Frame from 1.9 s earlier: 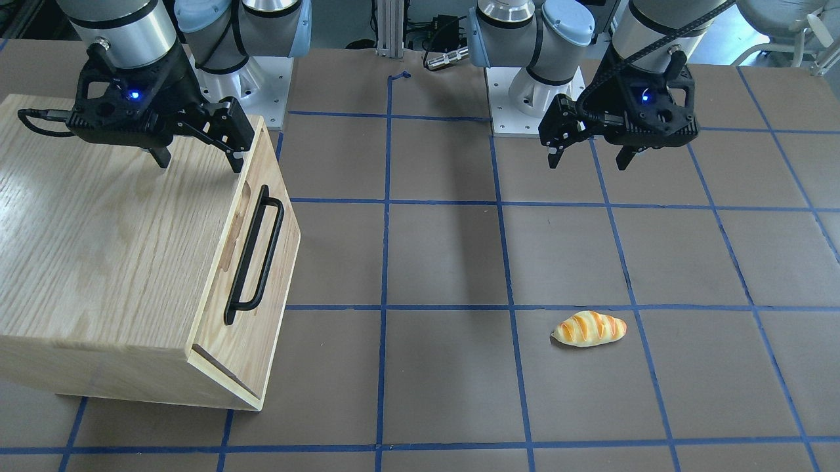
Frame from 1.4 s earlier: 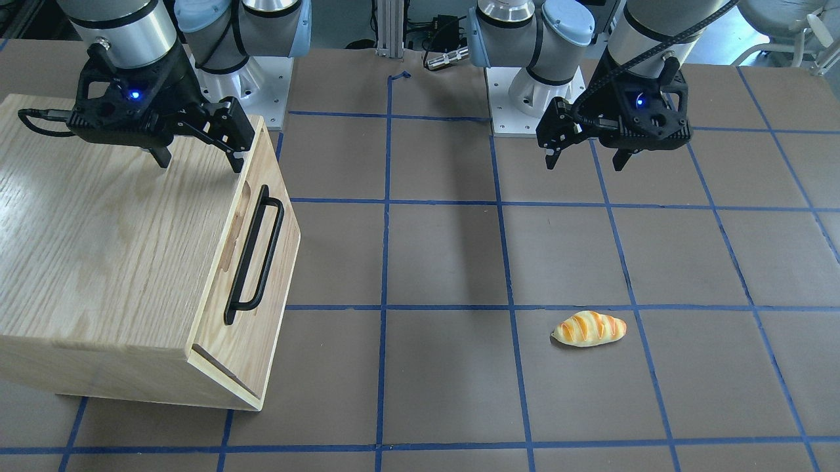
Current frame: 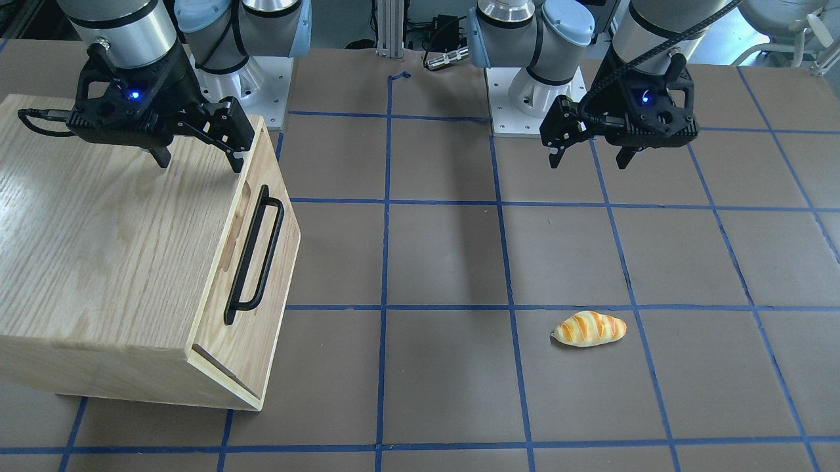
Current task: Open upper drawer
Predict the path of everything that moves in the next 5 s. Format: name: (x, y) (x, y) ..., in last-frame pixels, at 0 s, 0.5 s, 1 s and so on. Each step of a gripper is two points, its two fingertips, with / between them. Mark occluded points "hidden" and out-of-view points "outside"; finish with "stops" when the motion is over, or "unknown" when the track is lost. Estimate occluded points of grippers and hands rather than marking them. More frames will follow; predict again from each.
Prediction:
robot's left gripper: (615, 165)/(554, 164) (617, 167)/(557, 167) (608, 181)/(550, 181) (540, 210)/(482, 210) (459, 232)/(402, 235) (403, 236)/(346, 241) (367, 238)/(309, 243) (339, 238)/(281, 240) (330, 235)/(271, 236) stops

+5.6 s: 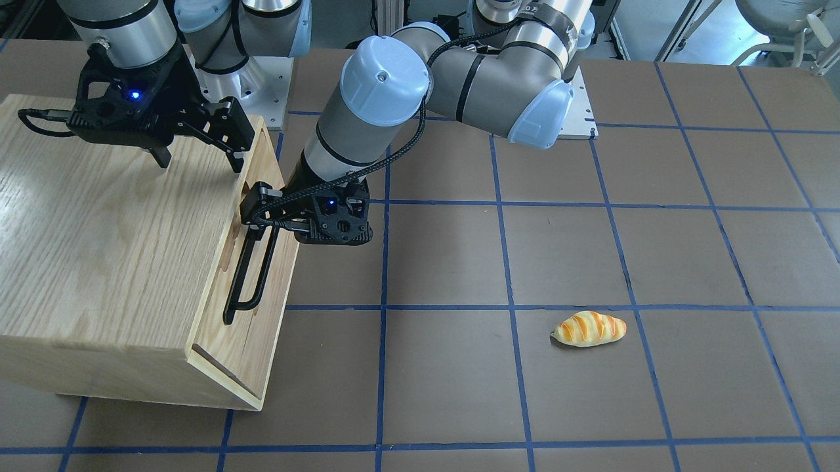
wooden upper drawer with black handle: (133, 244) (131, 244) (130, 244) (130, 244) (132, 244) (137, 244) (149, 245) (164, 247) (184, 249) (206, 252) (228, 255)
robot's left gripper: (318, 237)/(259, 235) (314, 244)/(255, 241) (315, 250)/(256, 247) (320, 253)/(260, 250) (322, 257)/(261, 253) (330, 261)/(269, 257) (342, 268)/(281, 263) (352, 274)/(291, 271) (380, 282)/(319, 280) (395, 287)/(334, 286) (414, 293)/(354, 293)

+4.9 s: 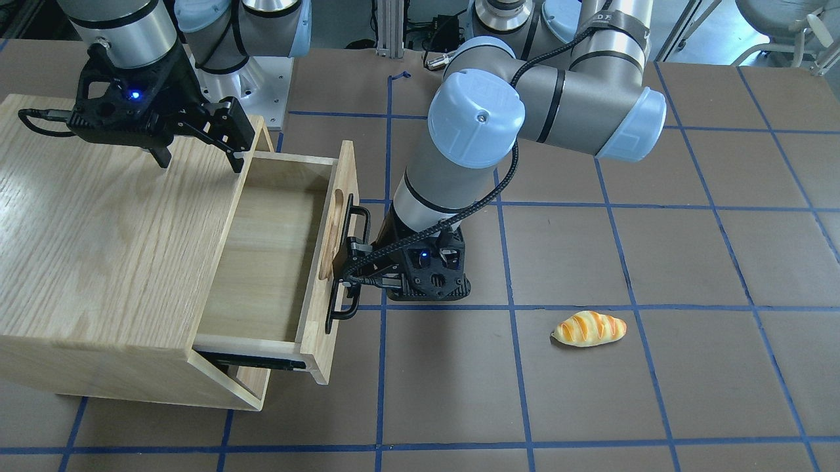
wooden upper drawer with black handle: (226, 254) (245, 256) (263, 258) stops
robot's left gripper: (412, 292)/(352, 293) (430, 300)/(371, 302) (447, 306)/(388, 308) (454, 303)/(395, 306) (457, 292)/(397, 295) (484, 268)/(419, 269) (576, 254)/(508, 255) (597, 226)/(531, 228) (630, 198)/(563, 201) (634, 185)/(571, 189) (637, 182)/(574, 187)

